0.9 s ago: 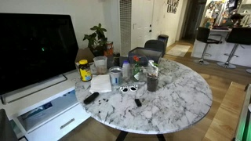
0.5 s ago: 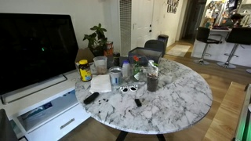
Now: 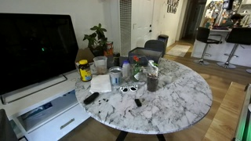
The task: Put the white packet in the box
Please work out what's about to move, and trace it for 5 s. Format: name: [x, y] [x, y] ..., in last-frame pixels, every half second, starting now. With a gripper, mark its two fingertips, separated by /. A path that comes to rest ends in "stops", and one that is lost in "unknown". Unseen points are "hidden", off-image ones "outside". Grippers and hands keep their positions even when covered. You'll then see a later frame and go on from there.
white packet: [154, 69] [154, 69] [154, 69] [154, 69] [154, 69] [154, 69] [154, 69] [154, 70] [154, 70] [154, 70] [156, 59]
gripper: [229, 10]/[226, 9] [207, 19]/[199, 20] [188, 31]/[177, 32] [178, 43]/[167, 44] [177, 44]/[165, 46] [169, 50]/[159, 51] [163, 58]/[154, 58] [160, 62]/[152, 62] [157, 64]/[153, 65] [155, 66]/[153, 66] [158, 54]/[156, 54]

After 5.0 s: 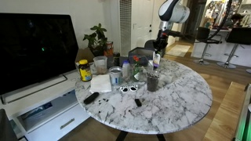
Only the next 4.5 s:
white packet: [156, 59] [160, 40] [159, 37] [150, 37] [142, 42] [138, 46] [137, 53] hidden hidden hidden
gripper: [158, 54]/[156, 54] [163, 34]/[161, 34] [162, 32]/[160, 31] [152, 32]/[150, 32] [145, 38]/[143, 37] [140, 41]/[138, 40] [140, 48]/[138, 47] [140, 52]/[138, 51] [140, 44]/[135, 42] [149, 30]/[141, 28]

